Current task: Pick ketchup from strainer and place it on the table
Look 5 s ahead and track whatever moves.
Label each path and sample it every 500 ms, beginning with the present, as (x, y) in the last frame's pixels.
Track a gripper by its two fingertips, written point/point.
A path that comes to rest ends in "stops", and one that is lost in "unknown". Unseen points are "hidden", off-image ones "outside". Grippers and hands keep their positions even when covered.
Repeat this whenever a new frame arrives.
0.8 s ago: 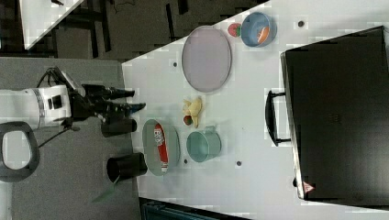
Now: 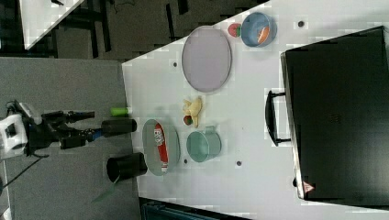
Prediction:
red ketchup bottle: (160, 146) (160, 146) (160, 146) (160, 146) (160, 146) (160, 146) (144, 144) (123, 140) (129, 124) (166, 95) (201, 101)
black robot gripper: (103, 132)/(94, 114) (116, 140)/(109, 130) (130, 148)/(124, 146) (155, 144)/(149, 146) (160, 144)/(155, 145) (164, 144)/(159, 145) (151, 142)/(147, 143) (133, 139)/(128, 140) (141, 125)/(136, 126) (178, 99)/(172, 99) (214, 104)/(207, 104)

